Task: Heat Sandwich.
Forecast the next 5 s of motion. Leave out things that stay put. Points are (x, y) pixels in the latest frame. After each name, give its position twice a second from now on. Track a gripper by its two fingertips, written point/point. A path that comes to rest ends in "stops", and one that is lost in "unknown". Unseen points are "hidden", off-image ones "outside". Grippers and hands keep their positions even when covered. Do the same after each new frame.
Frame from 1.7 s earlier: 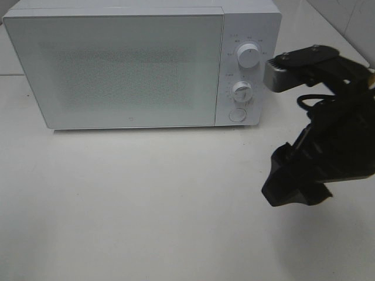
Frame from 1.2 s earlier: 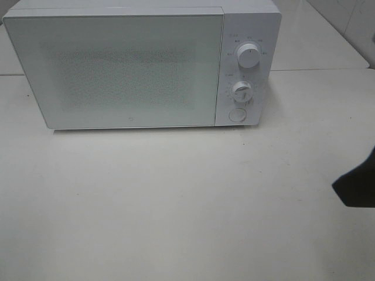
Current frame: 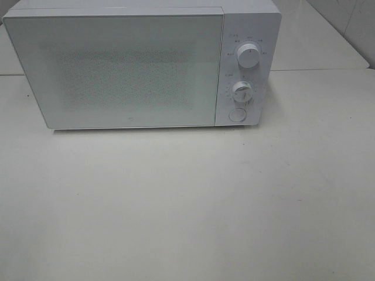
black robot gripper: outside outside outside outside outside outside (363, 78)/(366, 64) (345, 86)/(344, 68) (327, 100)/(326, 77) (294, 121)/(299, 96) (258, 145)/(266, 118)

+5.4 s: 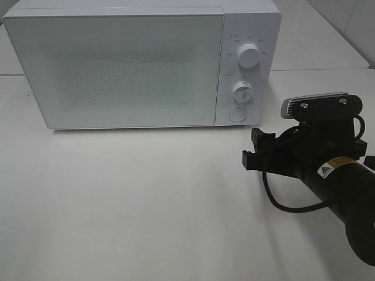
black robot gripper: (244, 159)/(254, 132) (248, 139)/(258, 123) (262, 145)/(267, 120) (272, 150)/(273, 120) (271, 151)/(271, 135) (263, 147)/(262, 141) (251, 133)/(250, 128) (242, 124)/(241, 120) (240, 118)/(240, 114) (236, 116)/(236, 112) (234, 117)/(234, 113)

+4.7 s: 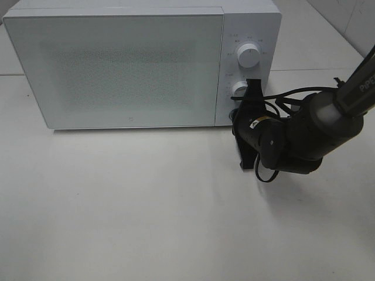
white microwave door: (122, 70) (122, 70) (120, 84) (84, 123) (52, 137) stops
black robot gripper: (234, 117)/(233, 113) (234, 117)/(234, 113) (235, 117)/(234, 112) (234, 116)/(234, 112) (235, 116)/(234, 112) (234, 118)/(233, 114) (233, 121)/(234, 117) (231, 125)/(234, 119) (230, 129)/(234, 122) (240, 139)/(244, 131) (257, 155)/(263, 138)

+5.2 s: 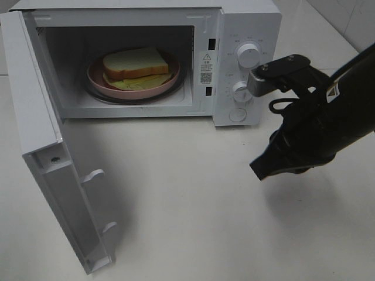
black robot gripper: (264, 162)/(273, 140) (269, 177)/(270, 163) (280, 185)/(280, 172) (284, 190)/(289, 160) (270, 175)/(276, 136) (246, 148)/(251, 111) (211, 128)/(215, 94) (186, 117)/(189, 85) (168, 113)/(171, 81) (161, 109)/(162, 80) (155, 104)/(157, 80)

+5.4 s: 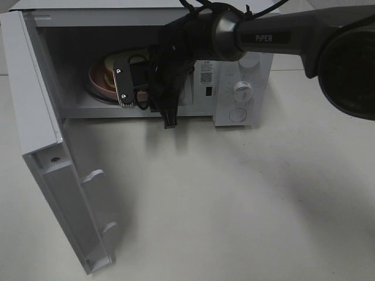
pink plate: (135, 76) (144, 71) (144, 76) (141, 81) (135, 82) (140, 95) (146, 108) (168, 120) (201, 130) (251, 135) (301, 141)
sandwich: (138, 70) (150, 66) (151, 70) (149, 74) (146, 75) (151, 87) (156, 100) (178, 111) (212, 120) (263, 126) (311, 133)
black robot gripper: (151, 101)/(152, 79) (151, 97)/(151, 87) (152, 101)/(152, 91) (159, 105)/(162, 95) (162, 107)/(165, 97) (169, 122)/(173, 111) (181, 136)/(185, 124) (210, 149)/(214, 135) (249, 159)/(255, 145) (300, 166)/(305, 150) (340, 172)/(344, 157)

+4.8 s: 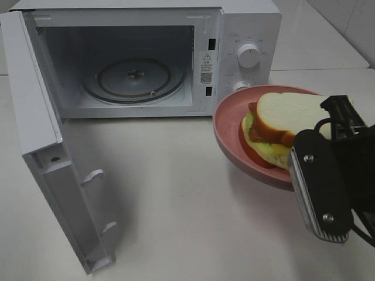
pink plate: (281, 138) (331, 145) (374, 151) (374, 150) (374, 143) hidden (374, 198) stops
sandwich: (294, 129) (337, 140) (374, 150) (374, 151) hidden hidden hidden (374, 187) stops
black robot gripper: (331, 170)/(336, 154) (353, 176)/(357, 161) (373, 182)/(374, 167) (374, 180)/(374, 165) (371, 172)/(374, 158) (362, 179)/(370, 168) (354, 199)/(362, 188) (351, 198)/(359, 188) (350, 197)/(359, 187) (349, 199)/(360, 187) (332, 202)/(360, 188)

